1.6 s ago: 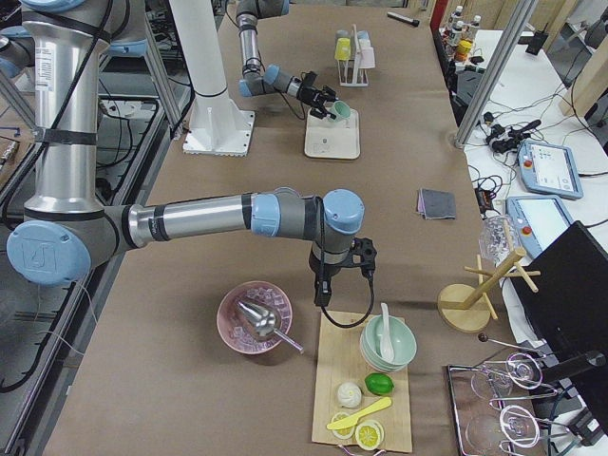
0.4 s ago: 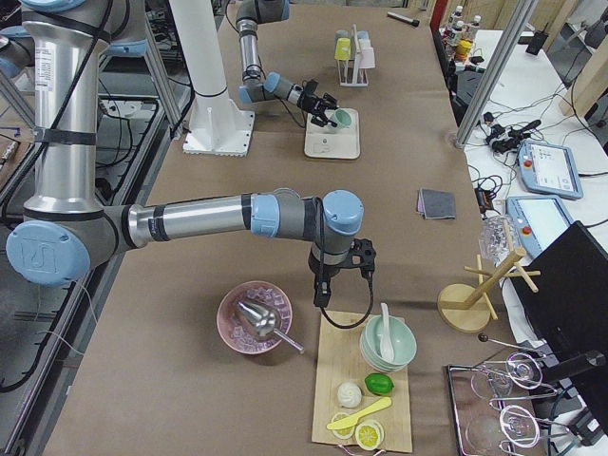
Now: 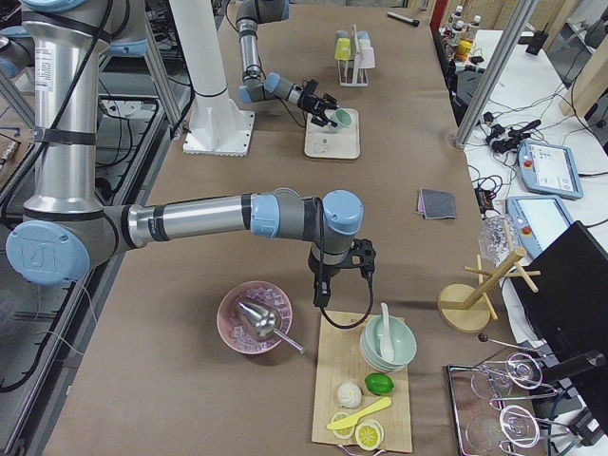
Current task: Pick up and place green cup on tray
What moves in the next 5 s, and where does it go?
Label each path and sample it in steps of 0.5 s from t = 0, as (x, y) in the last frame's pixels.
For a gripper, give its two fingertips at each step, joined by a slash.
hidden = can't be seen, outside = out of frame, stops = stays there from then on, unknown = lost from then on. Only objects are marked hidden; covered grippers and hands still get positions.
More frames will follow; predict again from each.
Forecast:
robot's left gripper: (341, 115)/(336, 127) (341, 115)/(335, 127) (341, 114)/(335, 128) (341, 114)/(334, 128) (340, 114)/(334, 128) (340, 113)/(333, 128) (339, 110)/(332, 125) (338, 102)/(330, 117) (336, 87)/(326, 101) (340, 61)/(329, 75) (362, 32)/(352, 47)

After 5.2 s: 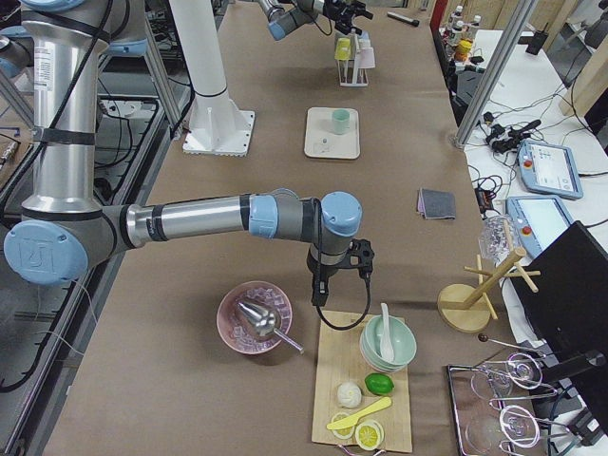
robot's left gripper: (371, 20)/(361, 35) outside/(372, 5) outside outside outside outside outside/(369, 1) (368, 1)/(371, 6) (357, 2)/(359, 8) (339, 1)/(341, 6) (334, 0)/(336, 5)

